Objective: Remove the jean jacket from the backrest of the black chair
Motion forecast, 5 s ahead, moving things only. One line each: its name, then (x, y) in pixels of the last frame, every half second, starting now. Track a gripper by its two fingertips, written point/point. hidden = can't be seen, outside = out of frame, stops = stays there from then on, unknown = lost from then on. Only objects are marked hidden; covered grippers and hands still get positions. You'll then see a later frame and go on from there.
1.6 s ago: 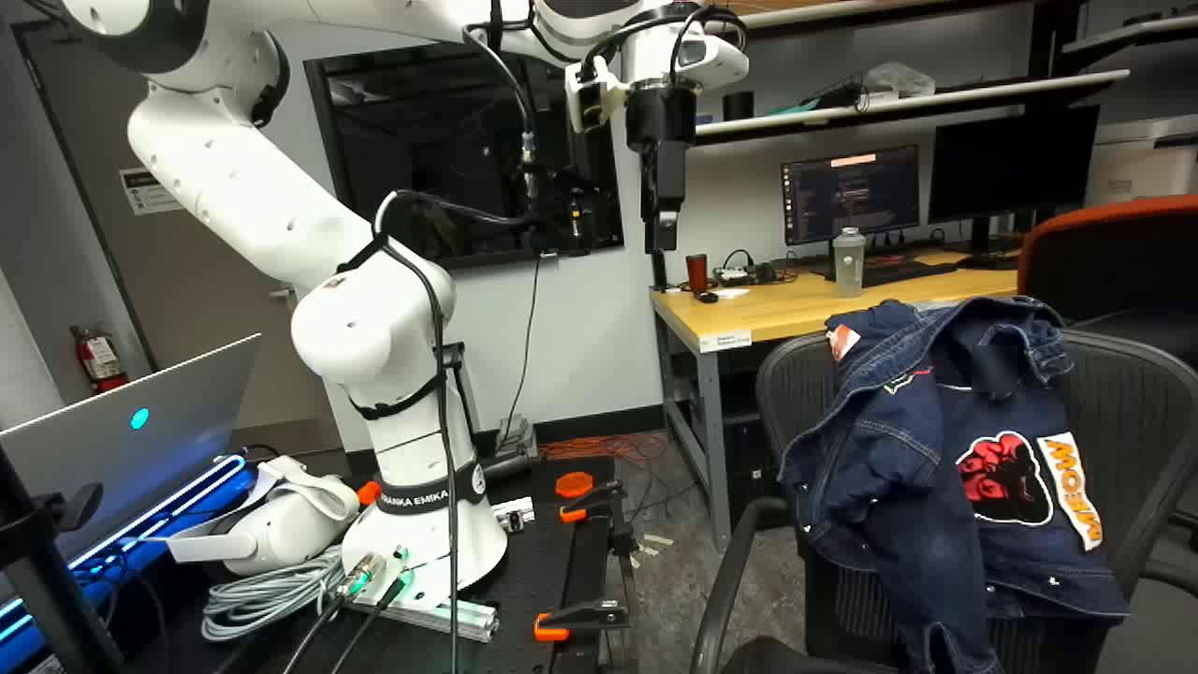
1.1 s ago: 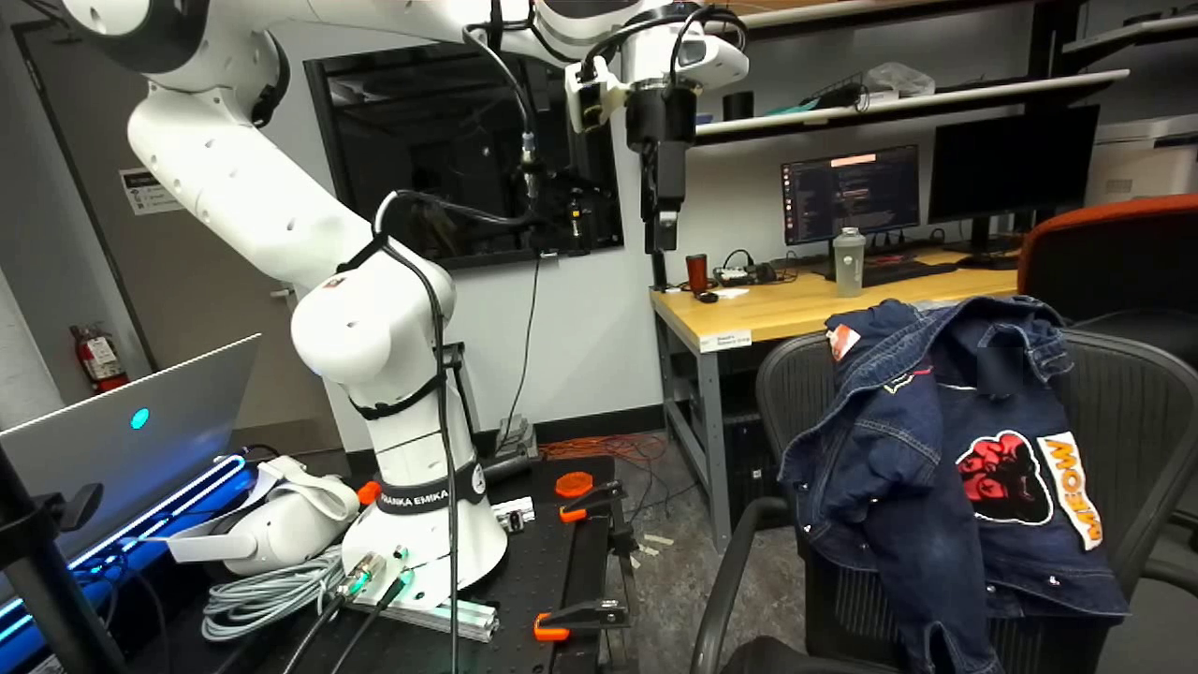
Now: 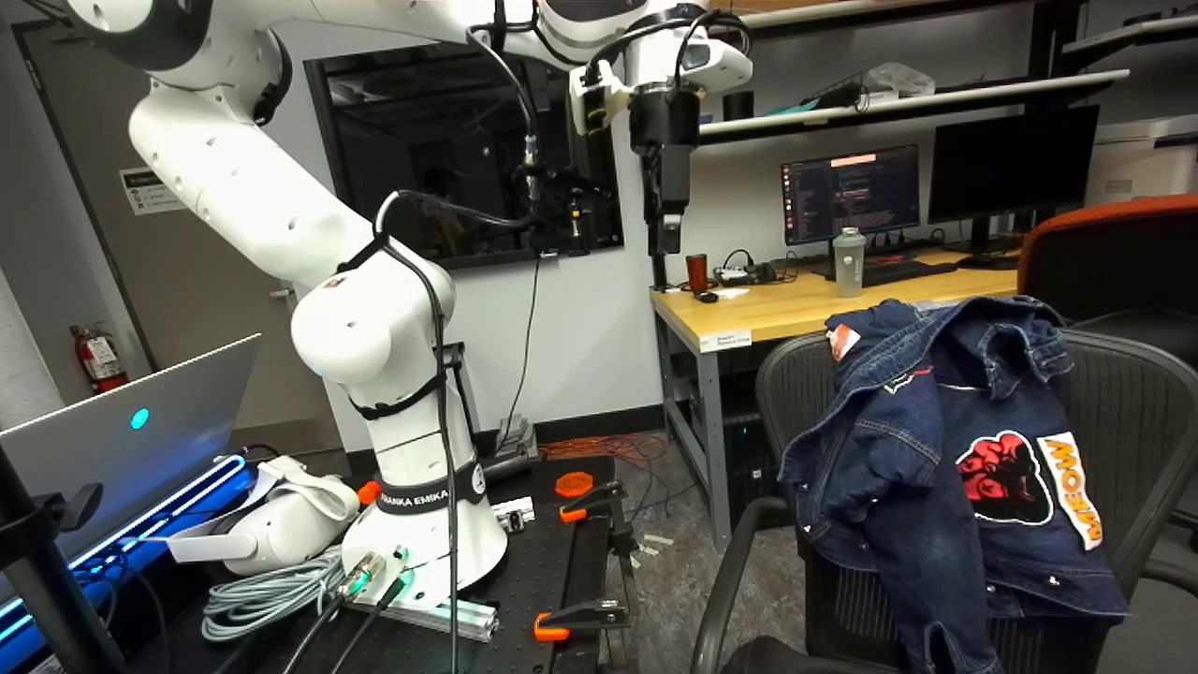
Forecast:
gripper: (671, 251)/(660, 255) (743, 283)/(720, 278) (827, 279)/(792, 268) (828, 283)/(792, 272) (848, 329)/(807, 313) (896, 329)/(843, 310) (930, 326)/(869, 305) (943, 325)/(881, 307) (964, 325)/(901, 310) (972, 332)/(908, 317) (991, 341)/(924, 326)

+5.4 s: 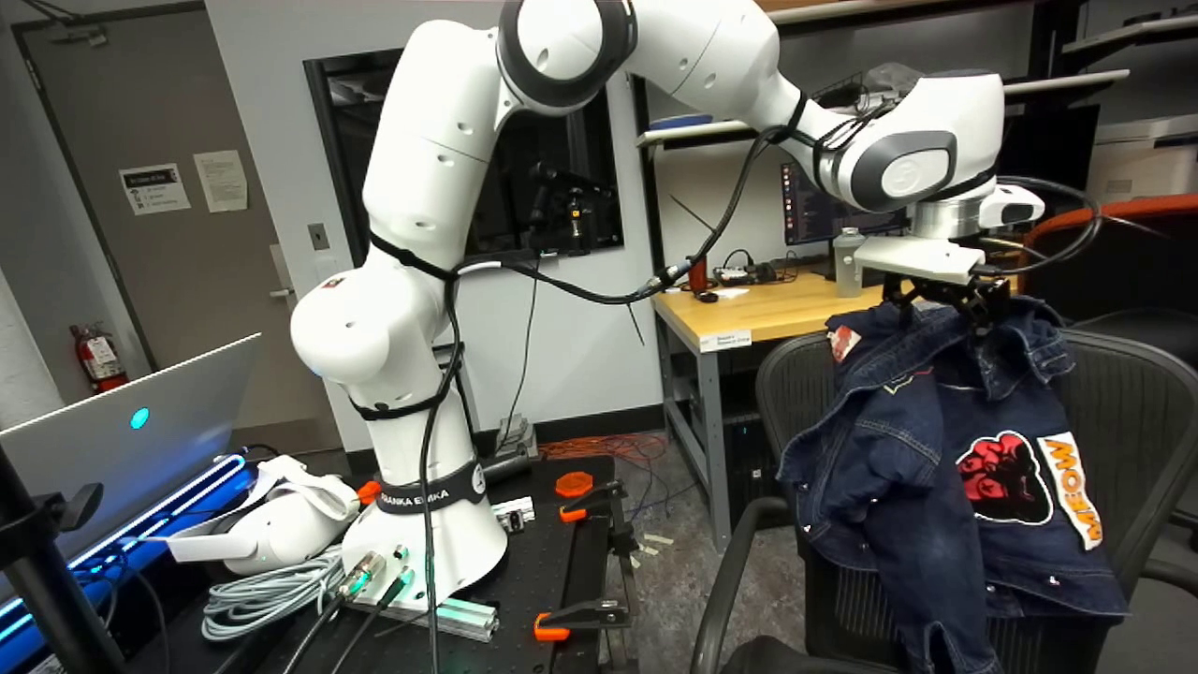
blue jean jacket: (949, 472) (951, 474) (960, 472) (984, 449) (1019, 412) (1064, 385) (1102, 396) (1133, 416) (1151, 430) (1137, 424) (1121, 417)
gripper: (973, 346)/(909, 329) (952, 344)/(919, 335) (957, 322)/(950, 320) (999, 252)/(991, 250) (1085, 159)/(1075, 159) (1175, 80)/(1162, 81) outside outside outside outside outside

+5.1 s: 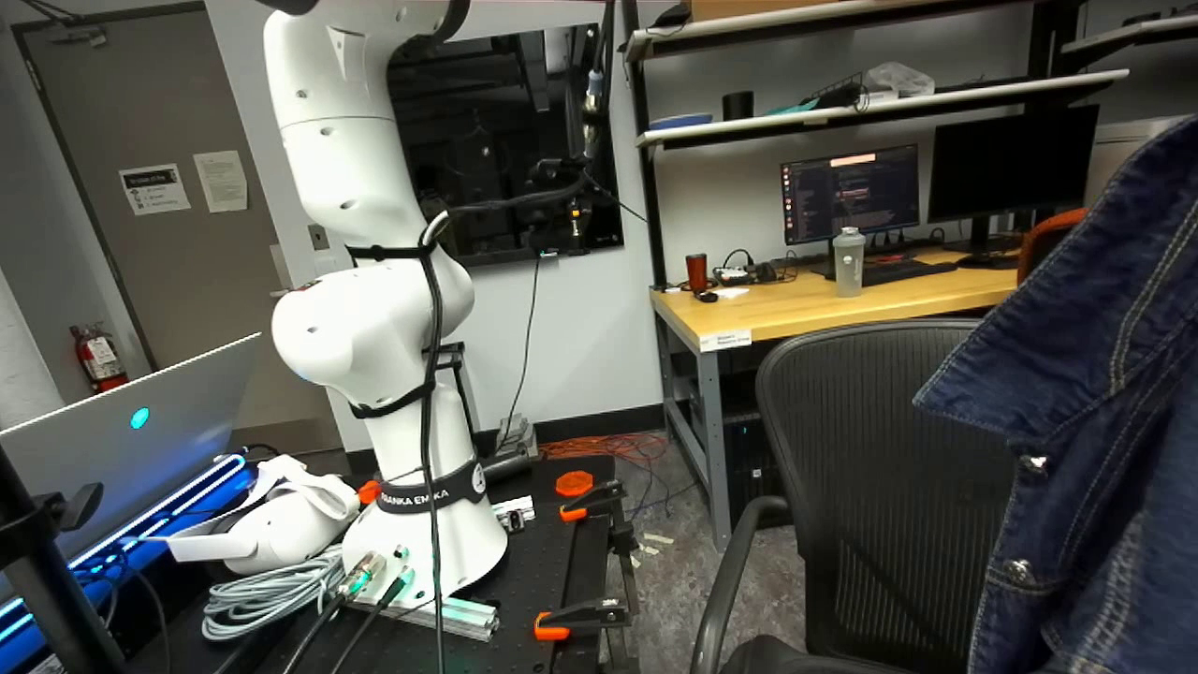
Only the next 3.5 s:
blue jean jacket: (1119, 416) (1084, 390) (1063, 505) (1008, 641) stops
gripper: outside outside outside/(1128, 14) outside/(1051, 51) (1061, 142)/(970, 163) (990, 268)/(924, 272) (970, 307)/(912, 307) (964, 313)/(907, 312)

